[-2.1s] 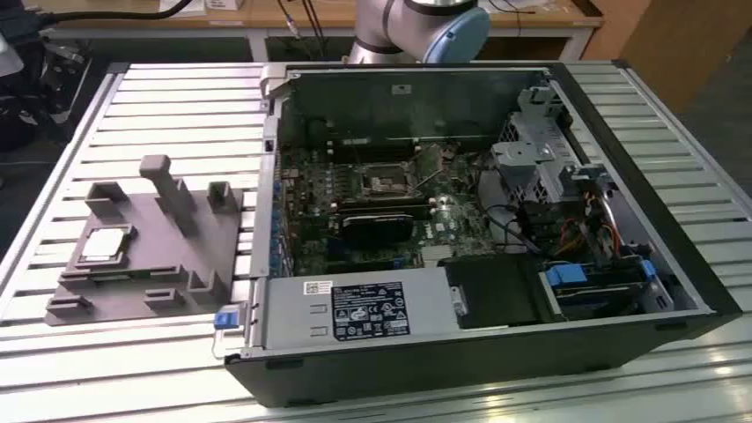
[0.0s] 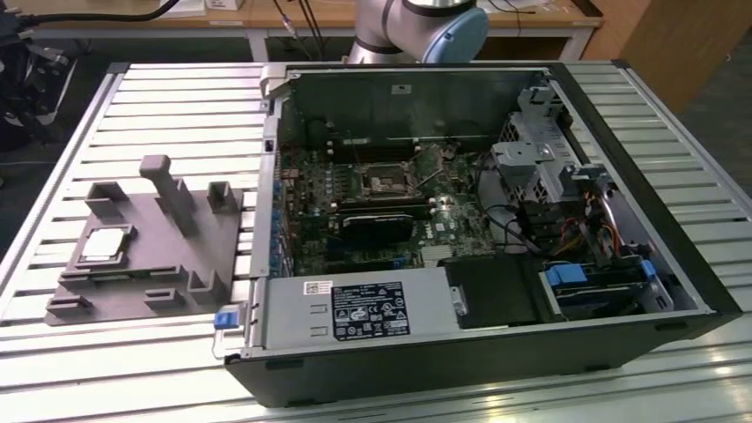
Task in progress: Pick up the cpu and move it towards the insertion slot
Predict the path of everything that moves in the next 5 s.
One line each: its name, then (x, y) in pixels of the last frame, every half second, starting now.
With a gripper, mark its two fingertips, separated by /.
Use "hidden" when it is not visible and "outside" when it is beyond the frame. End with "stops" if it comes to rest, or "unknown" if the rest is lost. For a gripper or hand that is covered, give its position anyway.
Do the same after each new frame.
gripper: (54, 142)/(53, 142) (53, 143)/(52, 143) (54, 144)/(53, 144) (54, 145)/(54, 145) (55, 147)/(54, 147) (55, 149)/(55, 149) (56, 151)/(55, 151) (57, 154)/(57, 154) (58, 157)/(58, 157) stops

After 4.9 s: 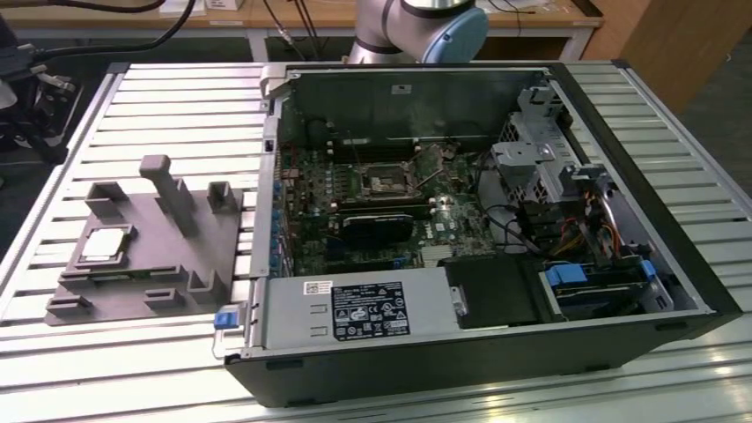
gripper: (61, 161)/(60, 162) (62, 164)/(61, 164) (63, 166)/(63, 166) (65, 168)/(64, 168) (66, 170)/(65, 170) (67, 171)/(66, 171) (70, 174)/(66, 174) (80, 176)/(58, 177) (91, 177)/(50, 180) (96, 178)/(45, 181) (98, 181)/(47, 183)

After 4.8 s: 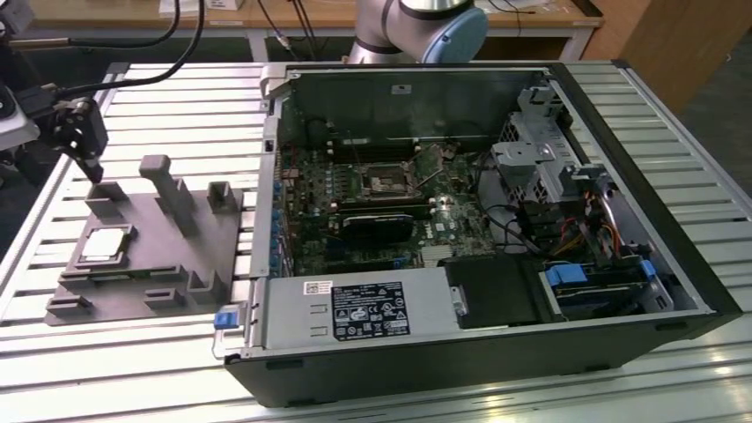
gripper: (97, 180)/(46, 183) (98, 182)/(48, 185) (100, 184)/(49, 186) (101, 185)/(51, 188) (102, 187)/(53, 190) (104, 189)/(54, 192) (105, 193)/(56, 195) (107, 196)/(59, 199) (109, 199)/(61, 202) stops

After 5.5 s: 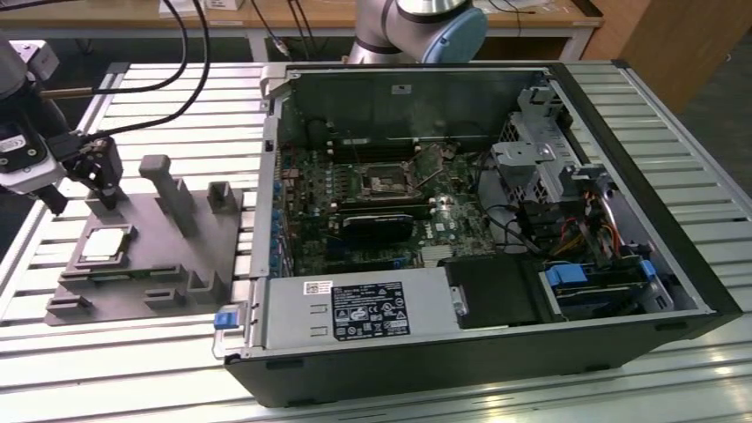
gripper: (113, 207)/(66, 210) (114, 209)/(67, 212) (115, 211)/(69, 214) (116, 213)/(71, 216) (117, 215)/(71, 218) (116, 219)/(70, 222) (117, 224)/(72, 227) (118, 226)/(73, 231) (120, 229)/(75, 233) stops

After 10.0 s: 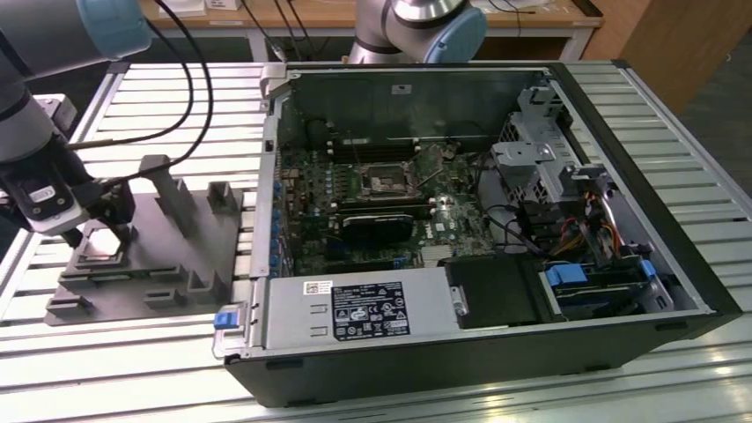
square silver CPU: (103, 243) (103, 243) (103, 243) (102, 242) (102, 242) (101, 240) (99, 237) (96, 233) (95, 231) stops

